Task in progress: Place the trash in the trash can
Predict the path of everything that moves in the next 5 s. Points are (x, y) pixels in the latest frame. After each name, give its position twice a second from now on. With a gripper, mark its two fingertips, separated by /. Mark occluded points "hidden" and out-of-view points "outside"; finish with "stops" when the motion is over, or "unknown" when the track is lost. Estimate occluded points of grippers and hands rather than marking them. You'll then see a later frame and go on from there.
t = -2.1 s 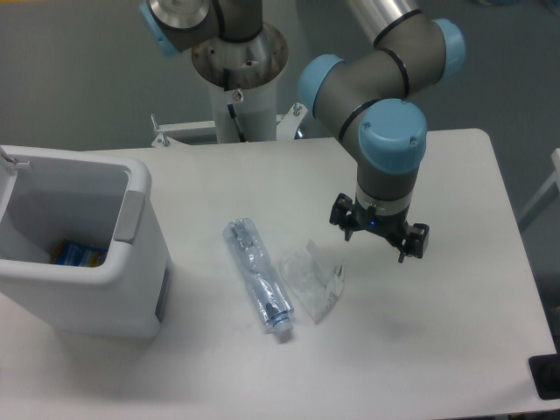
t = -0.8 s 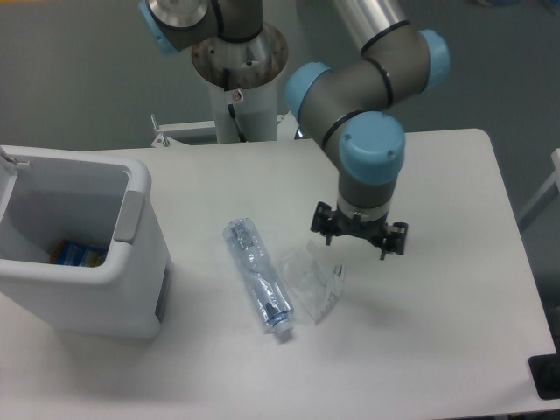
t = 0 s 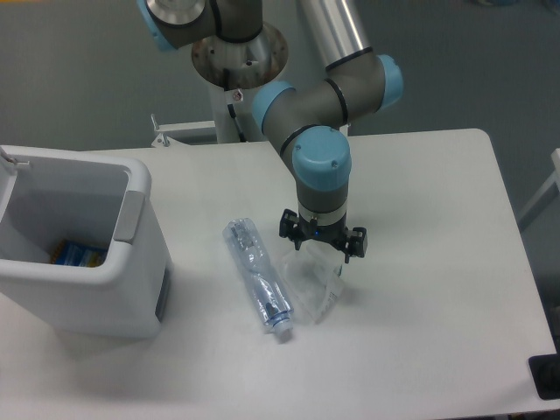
clear plastic bottle: (258, 277) (258, 277) (258, 277) (255, 278) (249, 281) stops
crumpled white plastic wrapper: (312, 281) (312, 281) (312, 283) (310, 285) (308, 299) (303, 324) (284, 329) (240, 305) (149, 262) (75, 230) (78, 227)
gripper: (346, 258)/(301, 246) (341, 261)/(299, 250) (323, 260)/(315, 258) (322, 260)/(321, 260) (331, 268)/(331, 268) (327, 296)/(326, 296) (308, 299)/(307, 299) (276, 270)/(274, 270) (181, 226)/(180, 226) (106, 191)/(105, 191) (115, 197)/(78, 183)

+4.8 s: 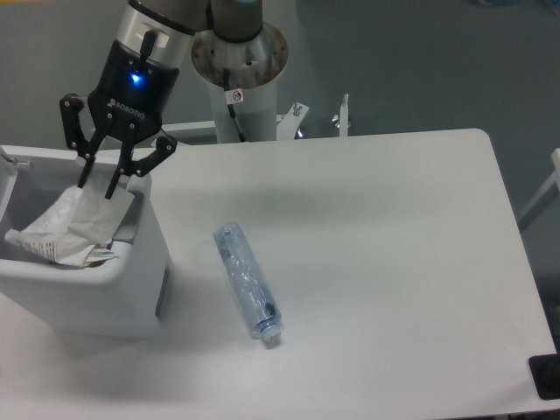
crumpled white plastic wrapper: (75, 225) (85, 232) (91, 250) stops
gripper: (109, 196)/(81, 185) (119, 196)/(74, 178) (142, 194)/(91, 175) (259, 232)/(192, 218) (314, 279)/(253, 274) (328, 301)/(272, 302) (319, 316)/(267, 321) (309, 322)/(259, 331) (292, 308)/(244, 315) (290, 309)/(244, 317) (284, 312)/(251, 319)

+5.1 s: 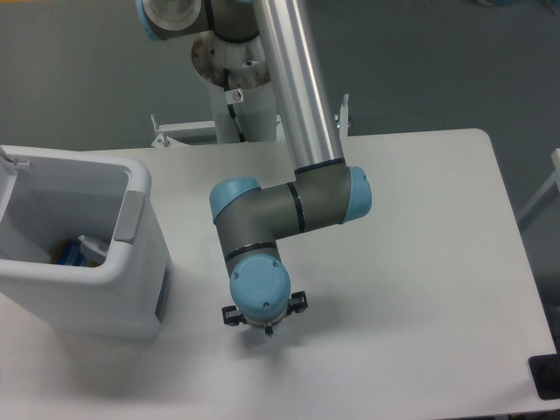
clear plastic bottle: (248, 282) (250, 285) (261, 288) (275, 285) (280, 277) (223, 256) (135, 228) (86, 215) (86, 222) (85, 229) (75, 226)
gripper: (284, 312)/(252, 319) (281, 312)/(254, 317) (295, 321)/(268, 327) (331, 312)/(302, 320) (355, 293)/(322, 299) (310, 257)/(273, 257) (176, 233)/(132, 223) (131, 230)/(89, 218) (117, 245)/(77, 232) (128, 250)/(61, 227) (130, 249)/(54, 220)

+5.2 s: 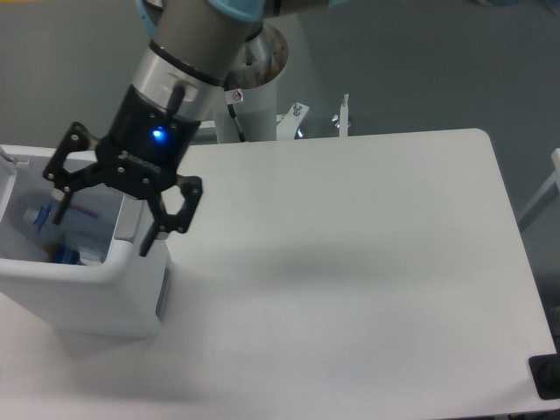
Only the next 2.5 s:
gripper: (136, 250)/(59, 221) (225, 252)/(148, 225) (305, 277)/(239, 258) (390, 270)/(328, 266) (412, 266)/(353, 265) (411, 255)/(356, 242)

